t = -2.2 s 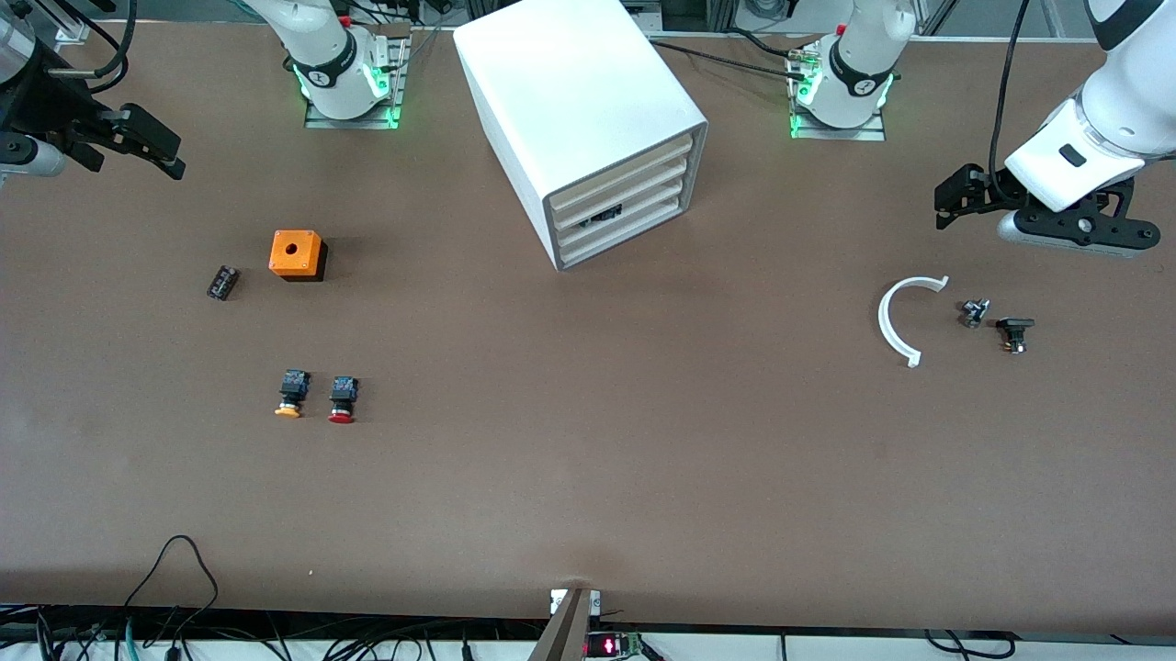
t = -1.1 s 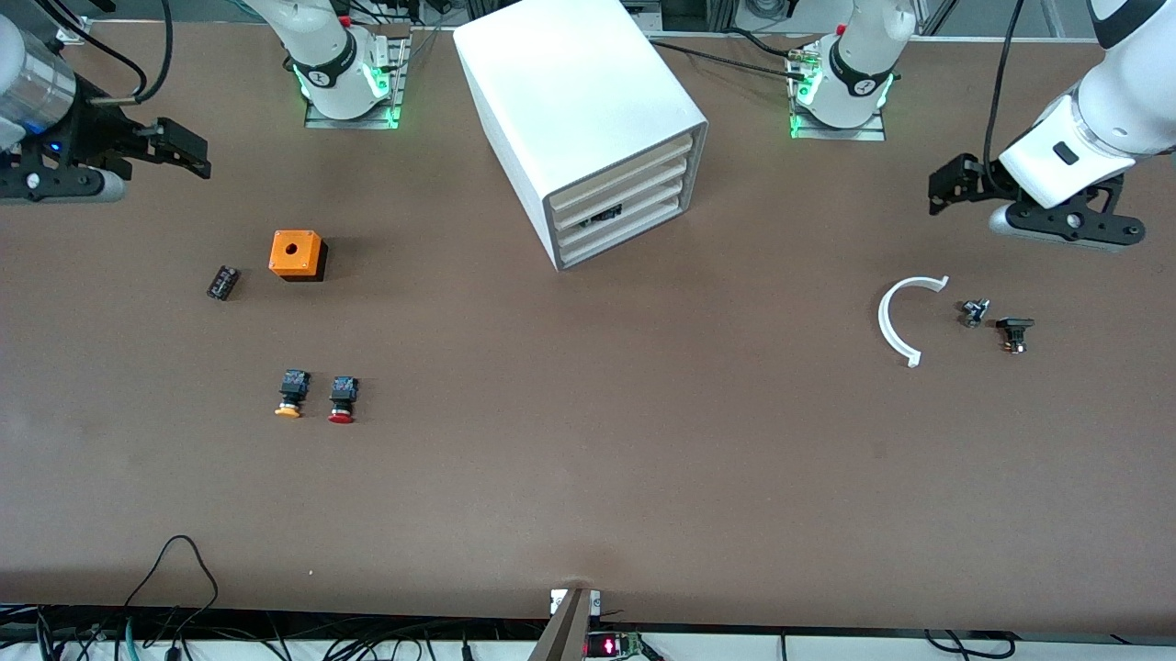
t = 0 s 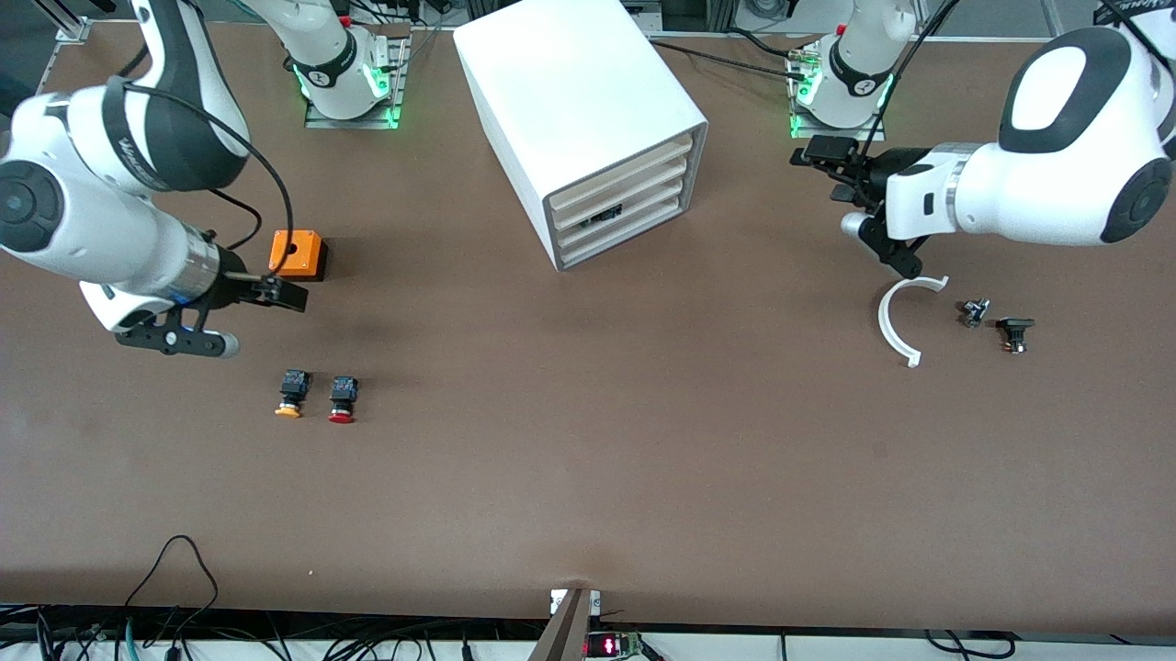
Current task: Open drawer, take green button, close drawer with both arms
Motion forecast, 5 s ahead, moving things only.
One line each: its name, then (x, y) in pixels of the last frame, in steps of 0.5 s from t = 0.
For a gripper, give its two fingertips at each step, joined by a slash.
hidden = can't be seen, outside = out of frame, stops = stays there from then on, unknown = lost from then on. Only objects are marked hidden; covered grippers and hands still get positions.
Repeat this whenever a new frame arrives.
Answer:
white drawer: (605, 193) (605, 193) (605, 193) (605, 193) (605, 193) (605, 193) (606, 195) (619, 213) (635, 236) (640, 243) (641, 244)
green button: (601, 217) (601, 217) (601, 217) (601, 217) (601, 217) (601, 217) (602, 218) (614, 240) (630, 270) (636, 282) (636, 286)
robot's left gripper: (795, 158)/(832, 191) (727, 189)/(748, 224) (694, 207)/(705, 241) (661, 199)/(665, 230) (655, 205)/(658, 230) (642, 205)/(643, 219) (634, 202)/(634, 206) (645, 223)/(645, 227) (672, 268)/(673, 273) (687, 275)/(691, 294) (746, 273)/(758, 292)
robot's right gripper: (239, 296)/(298, 305) (313, 311)/(369, 328) (383, 312)/(433, 336) (420, 315)/(469, 338) (460, 329)/(505, 359) (505, 339)/(549, 371) (527, 338)/(569, 375) (551, 329)/(591, 367) (603, 290)/(643, 327) (618, 276)/(657, 310) (621, 270)/(656, 304)

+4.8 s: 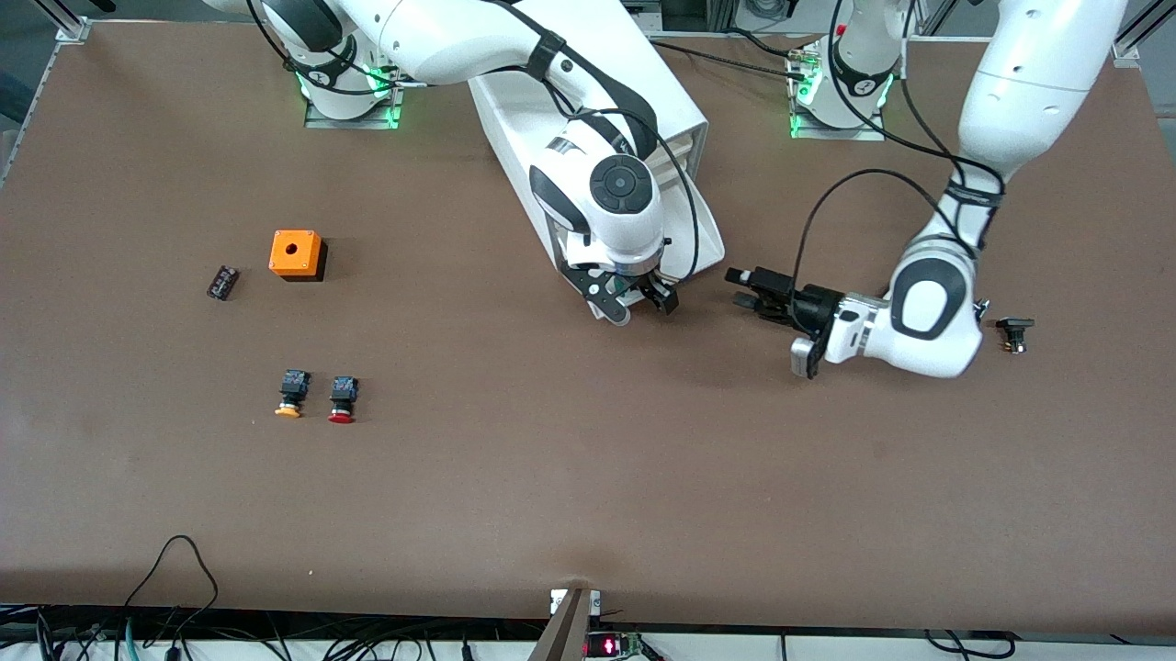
white drawer: (641, 244) (641, 244) (641, 244) (641, 244) (641, 244) (641, 244) (641, 244) (641, 244) (641, 244) (637, 238) (624, 221)
green button: (636, 285) (637, 288) (638, 288) (640, 288) (641, 287) (630, 297) (555, 333) (445, 364) (392, 389) (379, 418) (380, 421)
robot's left gripper: (726, 275)/(733, 297) (780, 271)/(807, 287) (832, 278)/(879, 293) (856, 299)/(912, 318) (854, 302)/(912, 318) (850, 305)/(909, 316) (832, 325)/(890, 330) (738, 339)/(790, 332) (672, 312)/(718, 298) (660, 302)/(704, 285) (639, 272)/(682, 257)
robot's right gripper: (621, 273)/(657, 306) (622, 268)/(655, 301) (632, 278)/(648, 293) (636, 277)/(652, 292) (631, 282)/(650, 295) (624, 287)/(645, 296) (536, 340)/(562, 344) (427, 354)/(455, 353) (373, 387)/(399, 385) (369, 417)/(393, 414) (374, 425)/(397, 424)

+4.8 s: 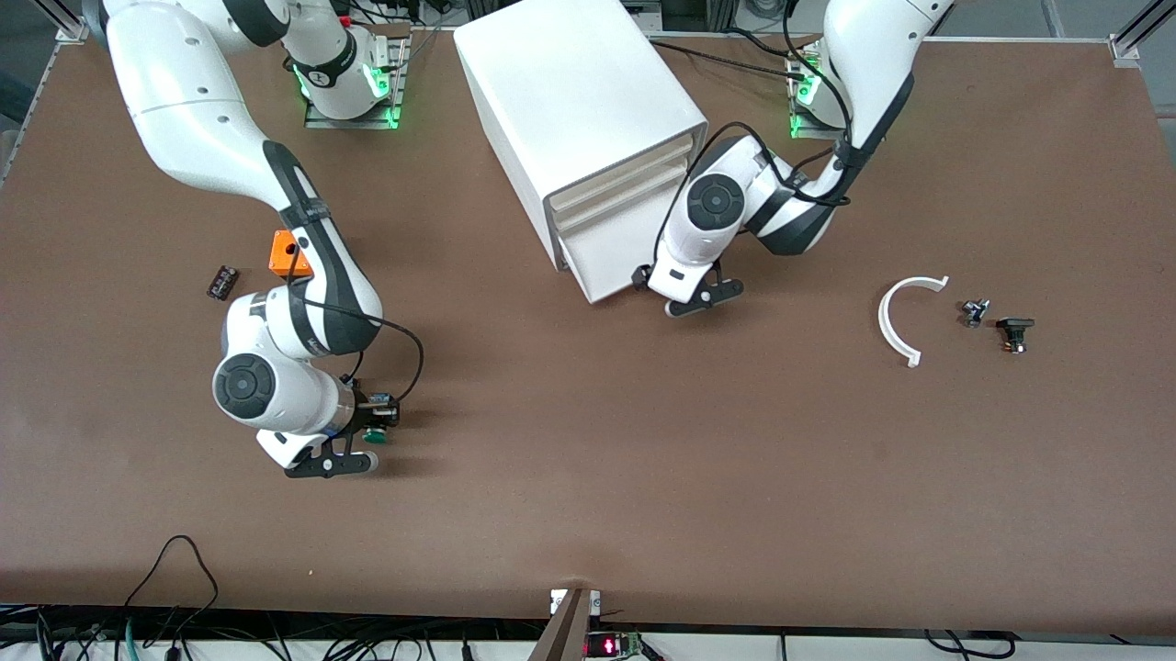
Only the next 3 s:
white drawer: (628, 228) (615, 208) (605, 193) stops
robot's left gripper: (648, 286)/(692, 270) (623, 247)/(667, 231) (616, 235)/(659, 220) (615, 233)/(658, 218) (659, 255)/(710, 244) (736, 275)/(796, 276) (886, 283)/(955, 295)
robot's right gripper: (366, 423)/(389, 421) (382, 419)/(404, 418) (364, 417)/(408, 415) (260, 411)/(316, 412) (175, 341)/(238, 345) (118, 246)/(190, 249) (101, 224)/(174, 229)

